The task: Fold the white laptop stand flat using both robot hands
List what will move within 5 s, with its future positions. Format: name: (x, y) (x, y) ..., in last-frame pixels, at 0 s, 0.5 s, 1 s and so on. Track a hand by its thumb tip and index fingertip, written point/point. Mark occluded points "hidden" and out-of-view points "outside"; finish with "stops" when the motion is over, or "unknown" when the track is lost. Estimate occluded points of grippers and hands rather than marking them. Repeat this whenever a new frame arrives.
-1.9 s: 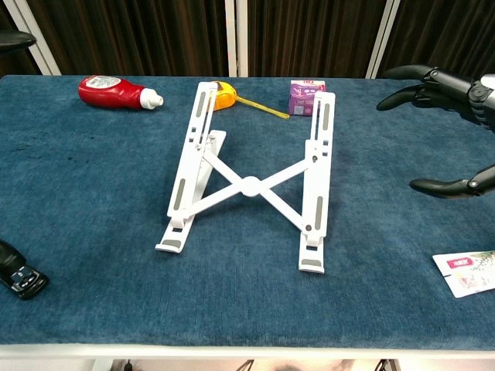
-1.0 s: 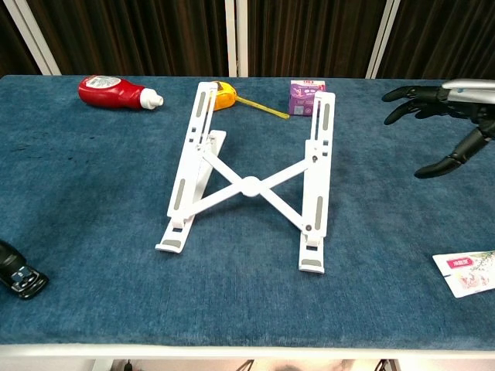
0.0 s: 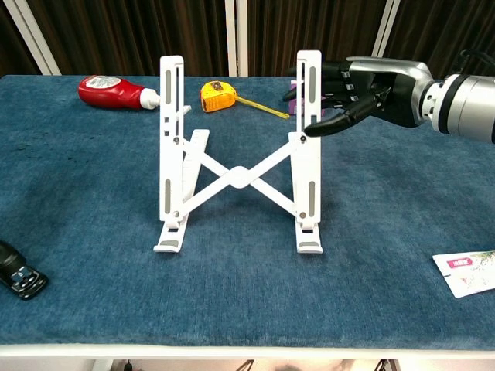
white laptop stand: (240, 160) (218, 169) (207, 174) (196, 180) (180, 195) (180, 194) (180, 194) (180, 194) (180, 195) (180, 197) (176, 200)
left robot hand: outside outside outside outside outside (6, 145)/(31, 29) (50, 132)/(90, 14) (76, 135)/(127, 12) (91, 162)/(134, 51) (88, 209)/(132, 107) (84, 229)/(133, 128)
right robot hand: (305, 131)/(287, 72) (303, 128)/(262, 85) (282, 147)/(243, 110) (261, 173)/(226, 122) (225, 238)/(177, 152) (237, 240)/(189, 155) (241, 244)/(195, 163) (243, 247)/(200, 170) (243, 245)/(203, 171) (249, 239)/(210, 168) (251, 235)/(214, 168)

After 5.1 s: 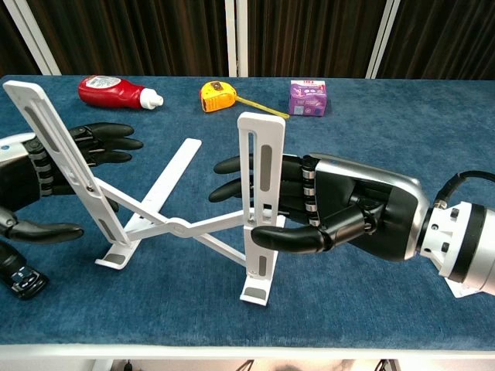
white laptop stand: (175, 201) (175, 201) (169, 206) (182, 202) (210, 196) (207, 215) (207, 215) (207, 215) (207, 215) (216, 212) (228, 214)
left robot hand: (83, 231)/(134, 130) (67, 204)/(111, 100) (49, 197)/(94, 90) (38, 186)/(81, 79) (22, 165)/(60, 61) (31, 151)/(73, 63) (126, 165)/(177, 96) (156, 169)/(203, 104) (159, 172)/(201, 107) (172, 178)/(214, 115) (191, 183)/(232, 120)
right robot hand: (251, 234)/(214, 169) (237, 220)/(216, 160) (225, 212)/(209, 171) (245, 187)/(236, 137) (291, 132)/(295, 89) (345, 97)/(340, 8) (324, 202)/(330, 169) (303, 244)/(308, 217) (291, 244)/(295, 221) (280, 233)/(285, 210) (273, 225)/(278, 201)

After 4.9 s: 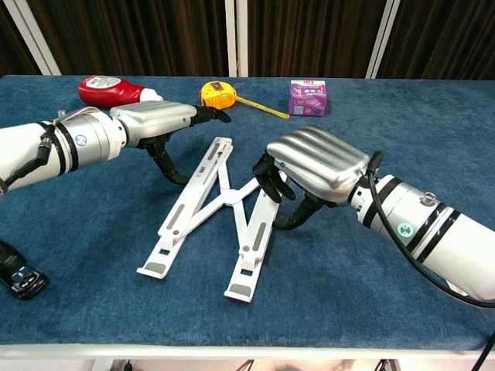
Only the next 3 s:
white laptop stand: (226, 213) (234, 218) (236, 219) (236, 219) (234, 213) (244, 198) (244, 200)
left robot hand: (189, 182)/(230, 121) (198, 186)/(240, 117) (136, 140)/(160, 54) (101, 141)/(121, 55) (90, 140)/(106, 54) (77, 136)/(94, 48) outside
right robot hand: (273, 225)/(278, 202) (272, 224)/(278, 200) (295, 228)/(217, 161) (274, 236)/(185, 193) (259, 230)/(197, 207) (263, 218)/(217, 199) (372, 152)/(328, 74)

